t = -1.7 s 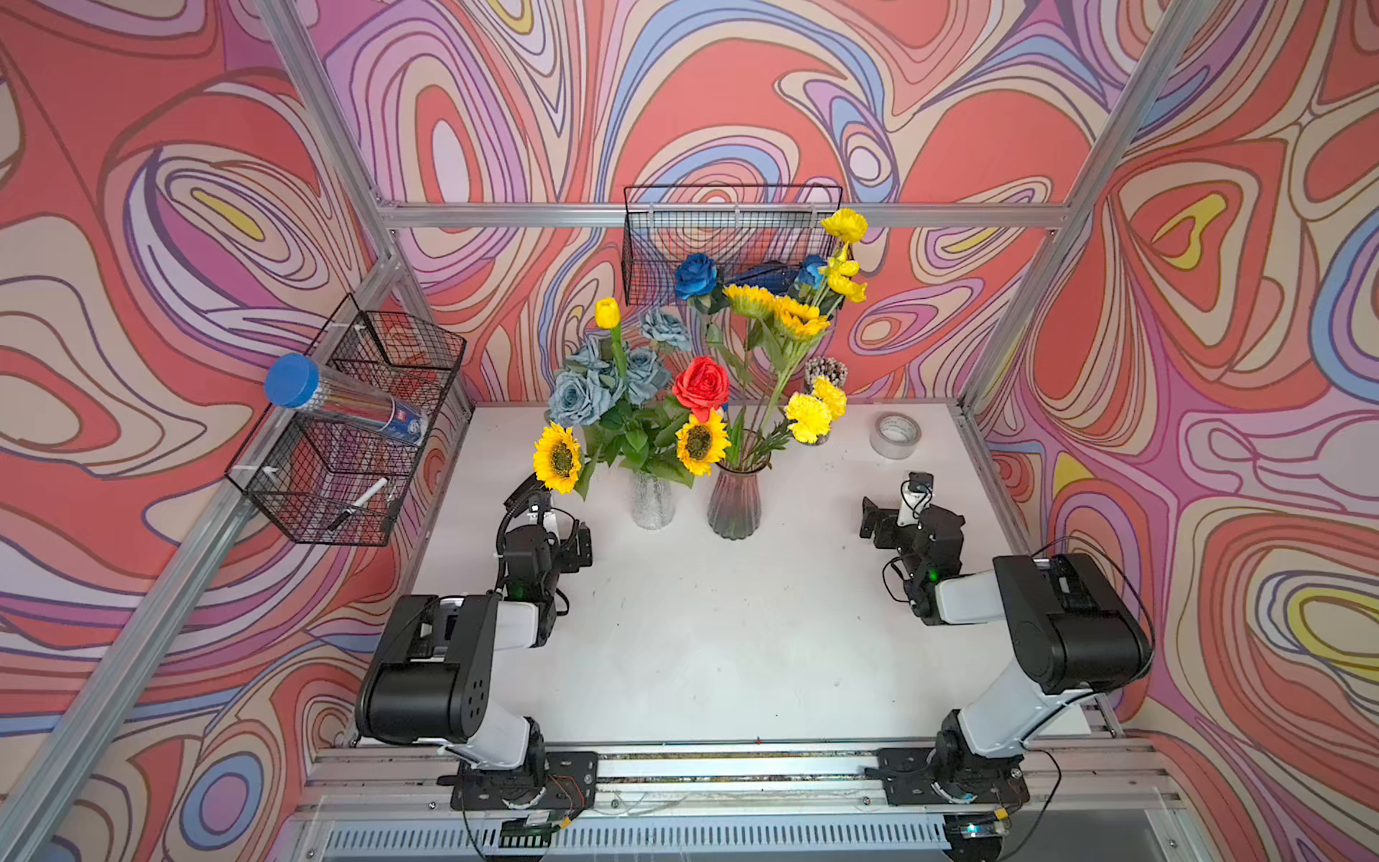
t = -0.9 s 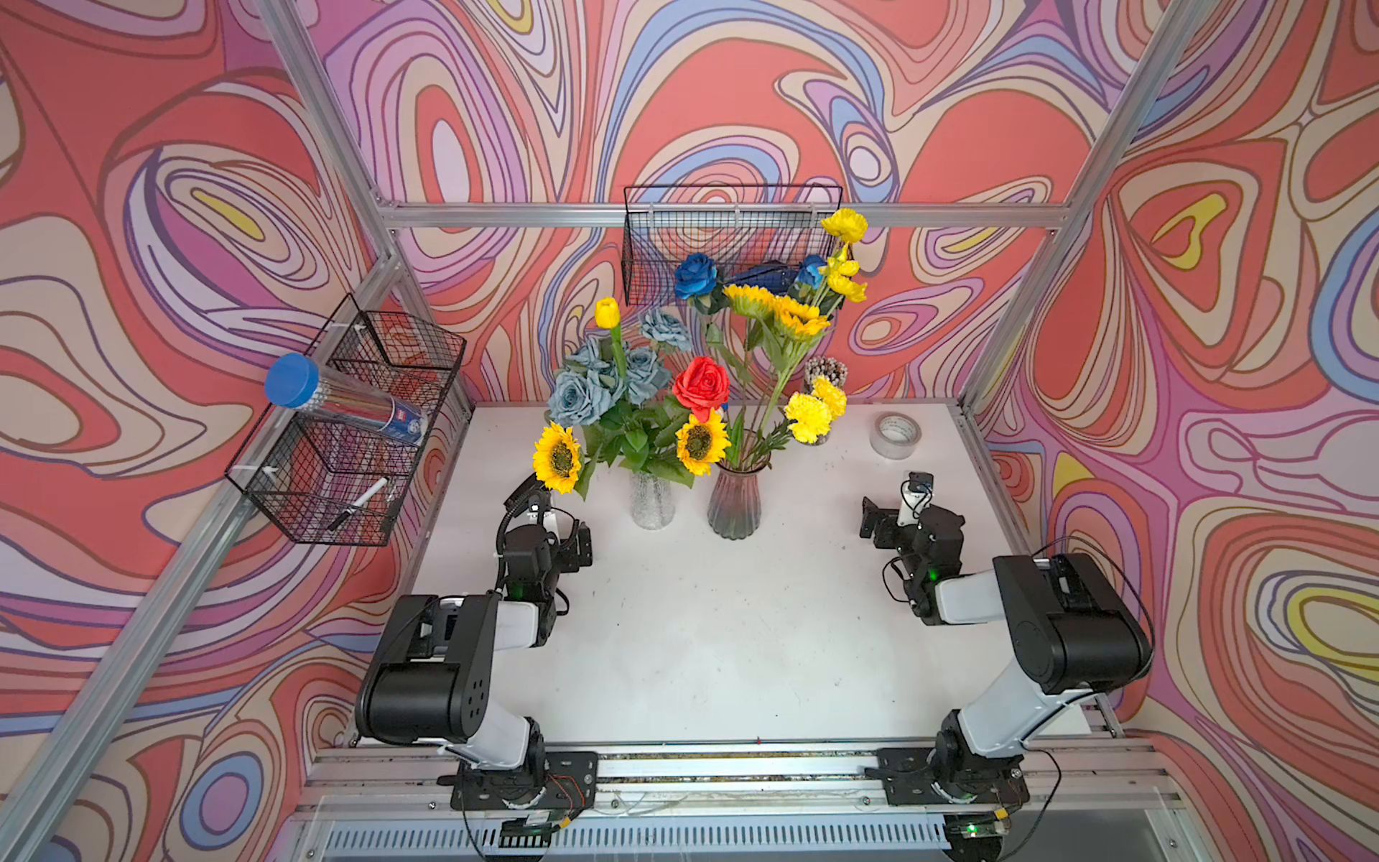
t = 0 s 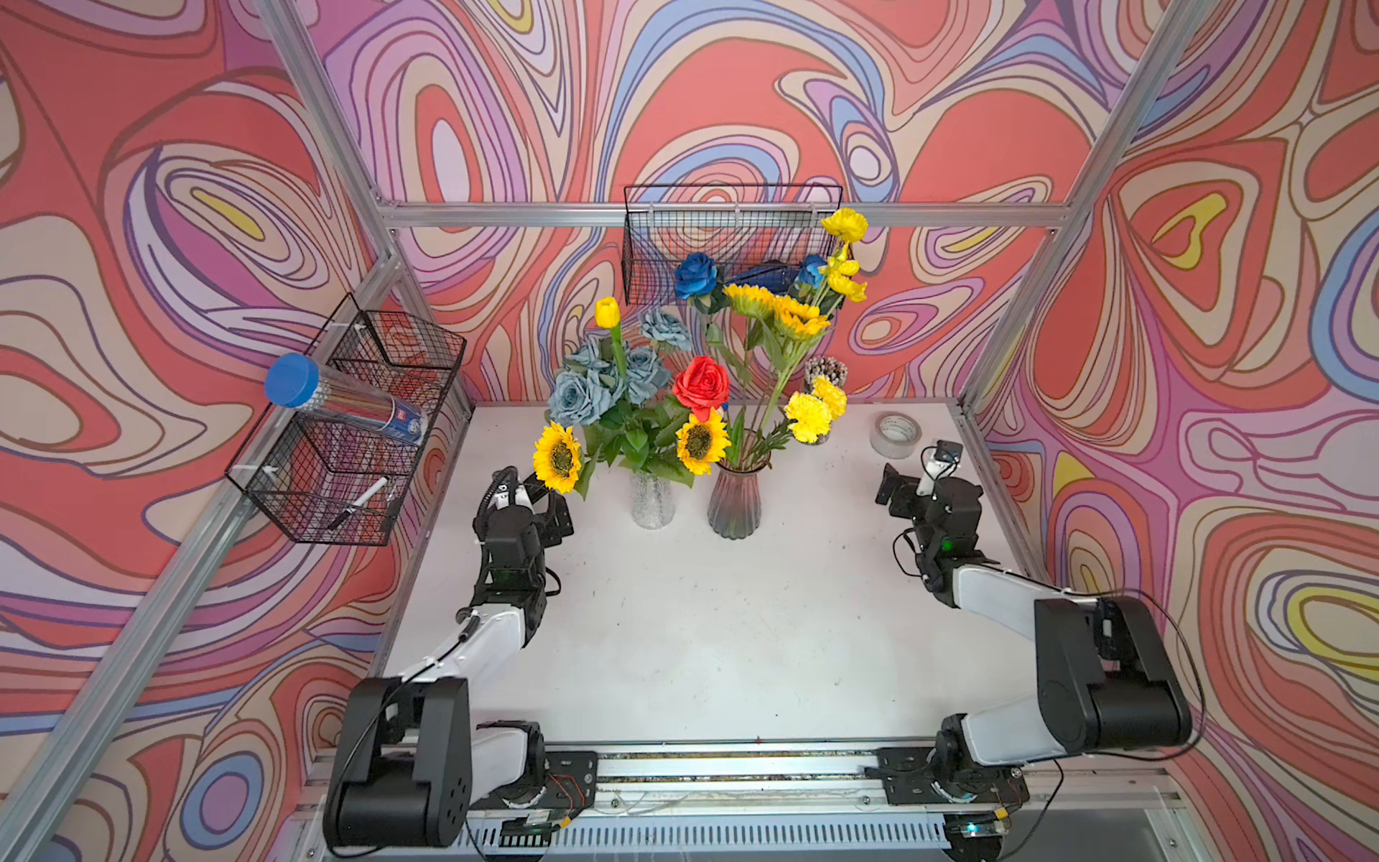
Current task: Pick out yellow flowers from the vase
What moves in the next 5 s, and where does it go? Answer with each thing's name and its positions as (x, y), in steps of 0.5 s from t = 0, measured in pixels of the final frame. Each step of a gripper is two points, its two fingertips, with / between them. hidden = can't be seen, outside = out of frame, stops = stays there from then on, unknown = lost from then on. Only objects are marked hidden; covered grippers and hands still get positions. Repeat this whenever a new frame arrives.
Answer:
yellow sunflower: (573, 459) (573, 459) (575, 457) (578, 453) (578, 433) (577, 434) (576, 435) (575, 433) (573, 420) (573, 410) (579, 405)
robot's left gripper: (497, 506)/(553, 493) (471, 508)/(526, 476) (559, 516)/(597, 503) (590, 462)/(614, 460) (596, 429)/(608, 429) (601, 430)/(606, 430) (598, 434)/(601, 434) (590, 434)/(594, 434) (586, 418)/(589, 418) (582, 414)/(585, 414) (586, 403)/(590, 404)
robot's right gripper: (888, 467)/(940, 476) (889, 445)/(941, 462) (854, 464)/(903, 474) (848, 466)/(895, 476) stops

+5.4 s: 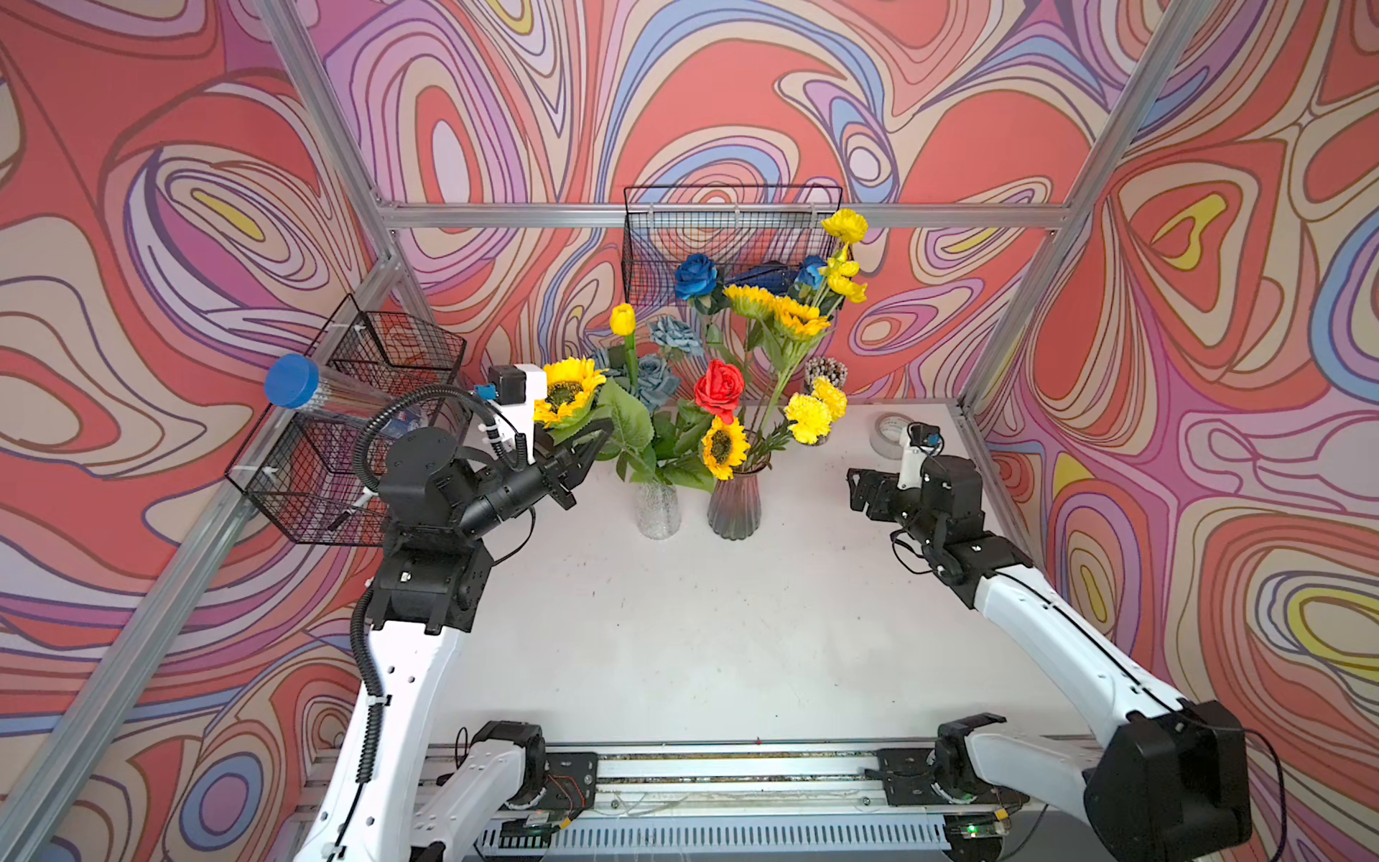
yellow sunflower: (595, 414) (664, 444) (697, 457) (724, 468) (725, 464) (734, 454) (776, 432) (840, 402) (846, 421) (836, 451) (827, 481)
robot's left gripper: (610, 421)/(613, 423) (679, 460)/(681, 463) (741, 487)/(742, 489) (740, 482)/(742, 484) (740, 482)/(742, 484) (726, 464)/(749, 494) (679, 451)/(724, 489) (598, 441)/(663, 459) (579, 438)/(646, 451) (573, 437)/(640, 449) (602, 443)/(663, 461)
robot's right gripper: (849, 472)/(895, 477) (808, 502)/(837, 484) (733, 559)/(740, 530) (720, 558)/(722, 551) (723, 552)/(723, 550) (728, 550)/(729, 549) (741, 524)/(742, 522) (791, 483)/(793, 482) (884, 464)/(886, 464) (872, 498)/(873, 498) (828, 538)/(829, 538)

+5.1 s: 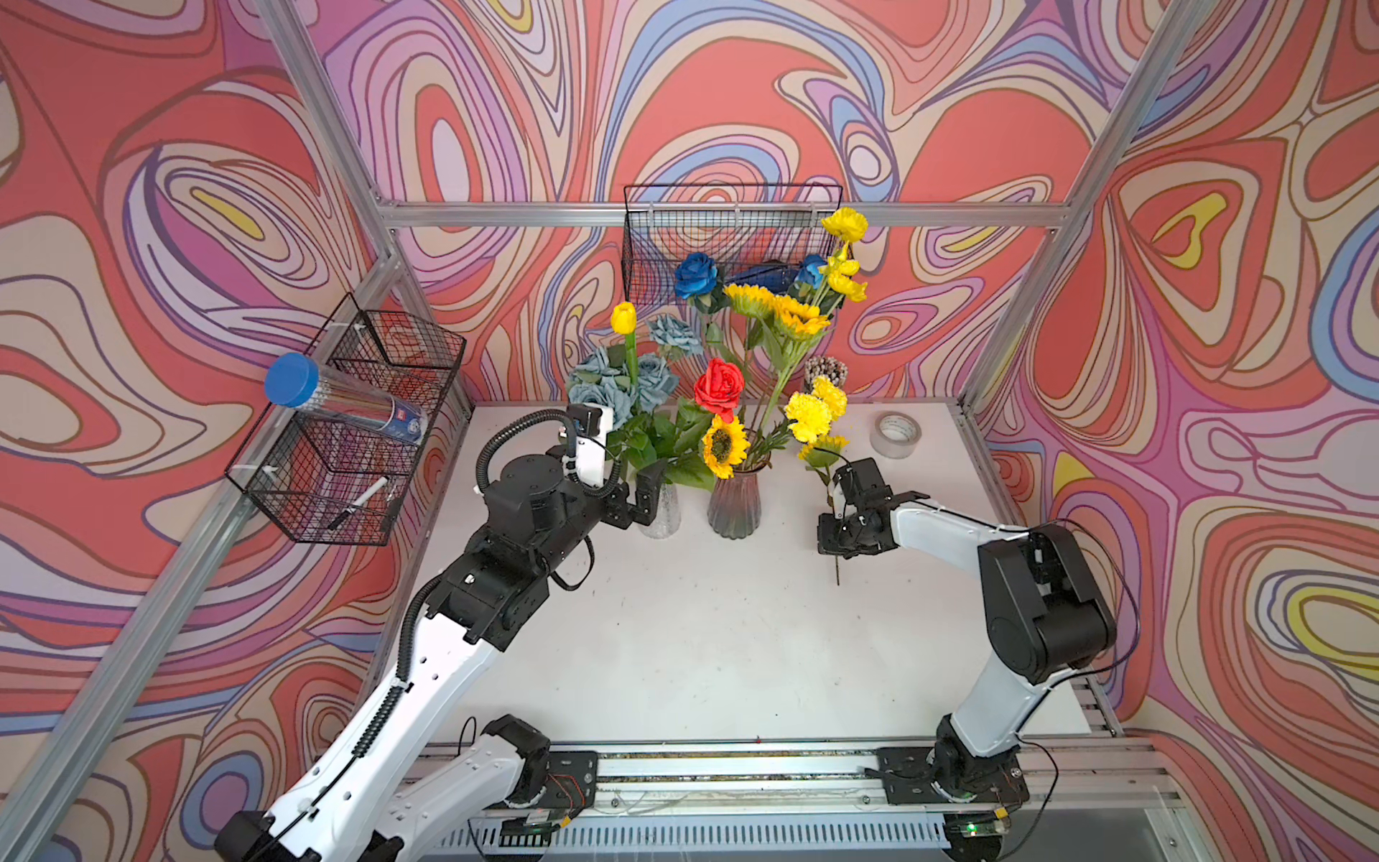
yellow sunflower: (713, 453) (713, 453) (713, 453) (713, 453) (713, 453) (713, 453) (713, 453) (713, 453) (715, 447) (706, 437) (697, 428)
robot's left gripper: (603, 443)/(665, 462) (607, 445)/(668, 465) (609, 445)/(669, 465) (612, 446)/(672, 466) (629, 451)/(685, 473) (660, 453)/(704, 476) (672, 454)/(700, 470) (675, 449)/(710, 469) (678, 439)/(706, 454) (691, 436)/(701, 442) (695, 441)/(698, 443)
robot's right gripper: (826, 544)/(827, 544) (823, 547)/(824, 547) (827, 556)/(830, 557) (821, 551)/(841, 552) (826, 528)/(858, 530) (837, 518)/(868, 520) stops

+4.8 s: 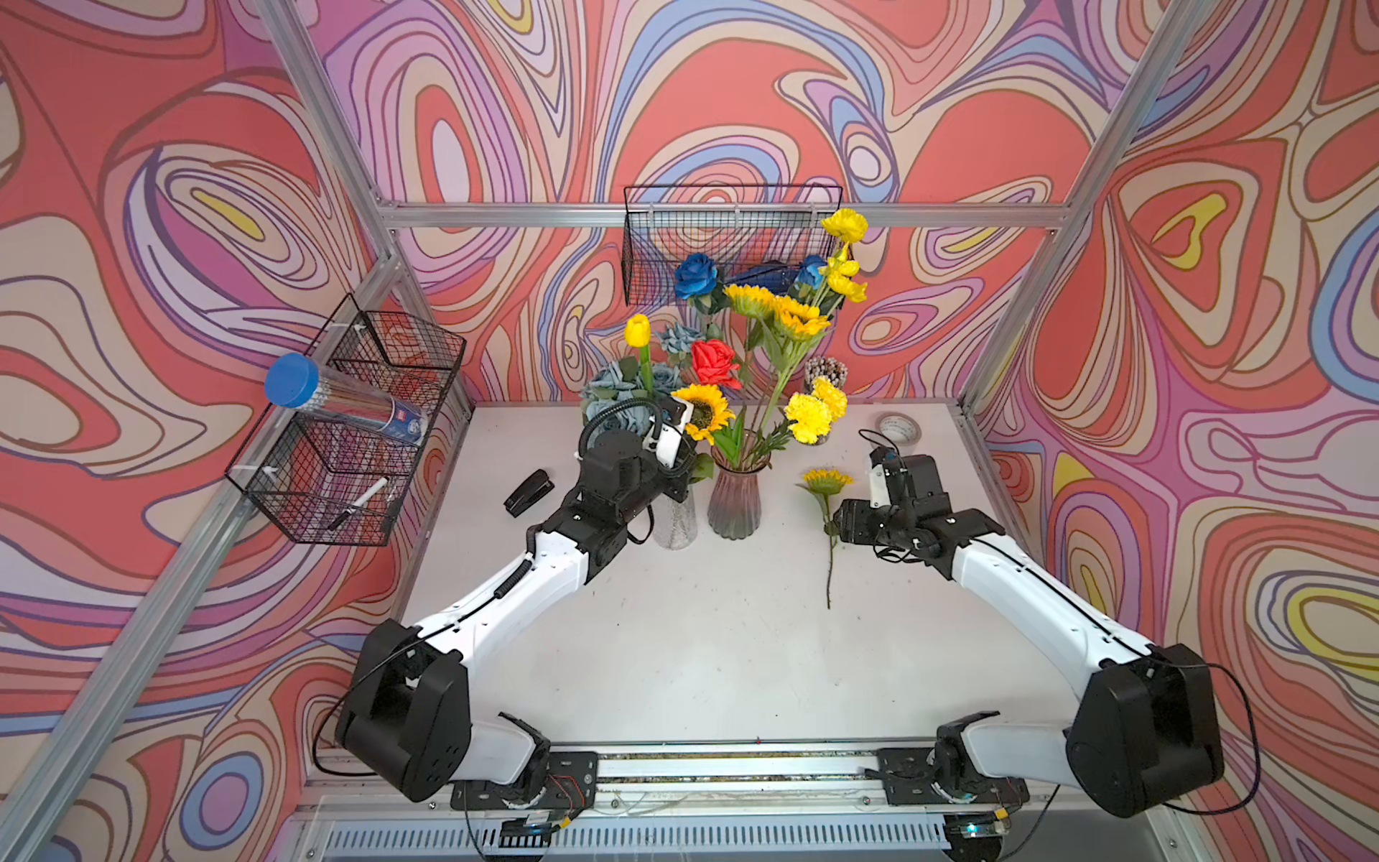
yellow sunflower: (698, 429) (697, 426) (692, 416) (694, 412) (690, 401) (695, 404) (704, 413) (702, 412) (697, 404) (694, 394) (692, 380)
robot's left gripper: (694, 438)/(697, 439) (694, 438)/(697, 440) (690, 421)/(694, 423) (693, 417)/(696, 419) (692, 406)/(695, 408) (697, 409)/(701, 412) (690, 405)/(709, 417) (697, 410)/(701, 412) (690, 399)/(694, 401) (689, 391)/(693, 394) (686, 374)/(690, 376)

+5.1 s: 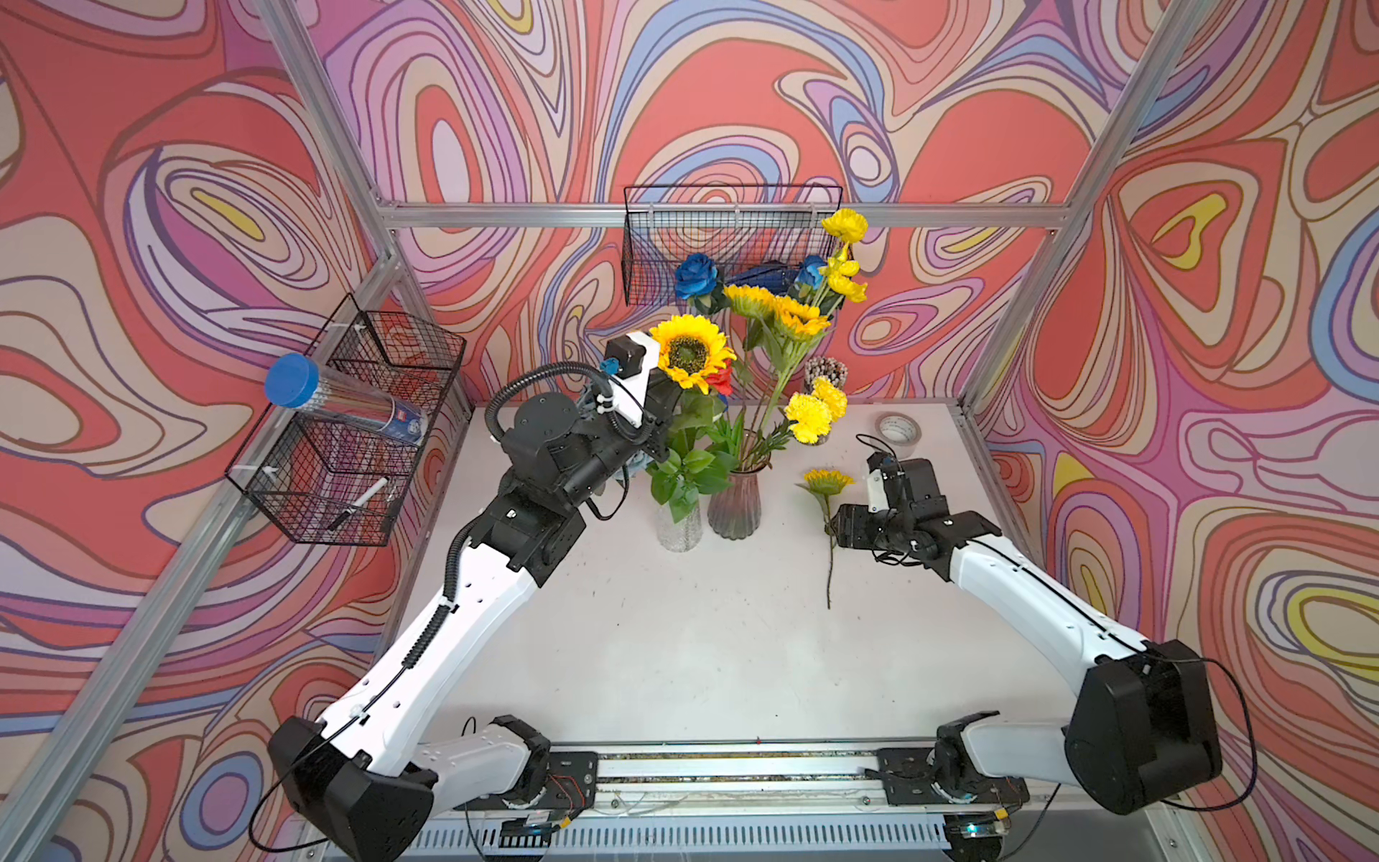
yellow sunflower: (692, 377) (677, 369) (718, 417) (767, 456) (789, 465) (791, 464) (805, 453) (830, 435) (911, 446) (944, 468) (884, 484)
robot's left gripper: (685, 371)/(689, 374) (674, 365)/(678, 368) (718, 422)/(720, 425) (765, 460)/(767, 463) (787, 464)/(789, 467) (787, 466)/(789, 468) (774, 458)/(790, 479) (697, 459)/(734, 482) (619, 462)/(675, 482) (574, 466)/(639, 481) (532, 460)/(599, 463)
robot's right gripper: (833, 523)/(867, 526) (839, 512)/(873, 514) (836, 508)/(865, 499) (807, 542)/(813, 519) (765, 563)/(767, 544) (767, 550)/(767, 548) (771, 544)/(771, 542) (798, 519)/(799, 518) (875, 512)/(878, 512) (912, 526)/(914, 526) (863, 544)/(866, 544)

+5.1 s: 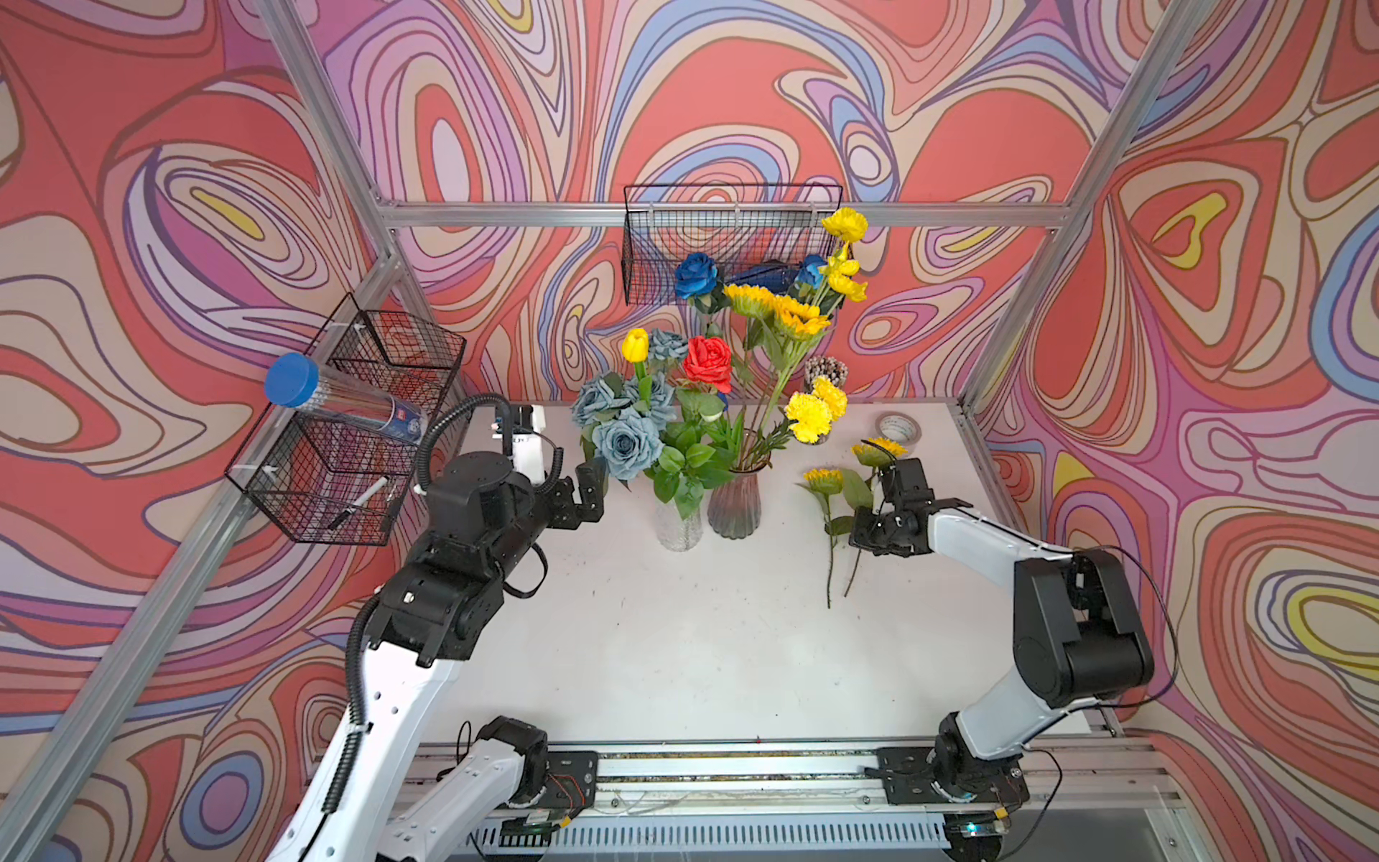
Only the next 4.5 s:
yellow tulip: (644, 379) (644, 379) (644, 379) (644, 379) (644, 379) (644, 379) (644, 379) (643, 377) (639, 371) (629, 354)
robot's left gripper: (539, 458)/(604, 461) (549, 427)/(606, 423) (576, 392)/(626, 395) (589, 381)/(634, 385) (597, 373)/(637, 376) (629, 372)/(676, 386) (626, 373)/(667, 384) (644, 375)/(654, 377) (647, 371)/(651, 372) (639, 352)/(642, 353)

